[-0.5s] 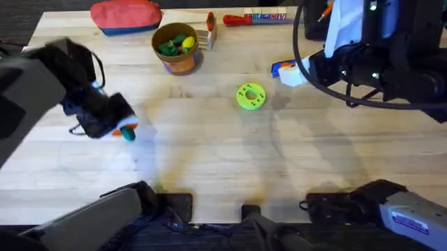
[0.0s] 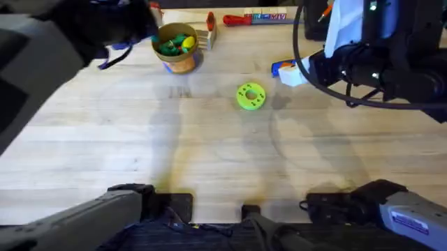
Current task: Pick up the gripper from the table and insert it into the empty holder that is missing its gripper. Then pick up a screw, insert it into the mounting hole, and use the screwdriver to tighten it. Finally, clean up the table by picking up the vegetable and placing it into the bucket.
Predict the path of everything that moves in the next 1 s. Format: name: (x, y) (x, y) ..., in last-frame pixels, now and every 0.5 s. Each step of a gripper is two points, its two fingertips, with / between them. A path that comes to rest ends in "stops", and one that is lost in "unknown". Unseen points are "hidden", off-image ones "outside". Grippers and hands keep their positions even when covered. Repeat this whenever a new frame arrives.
green toy vegetable: (153, 36) (175, 40) (177, 42)
left gripper: (159, 31)/(145, 38) (182, 33)/(170, 39) (189, 29)/(175, 33)
right gripper: (281, 66)/(281, 70) (279, 68)/(278, 73) (289, 60)/(288, 66)

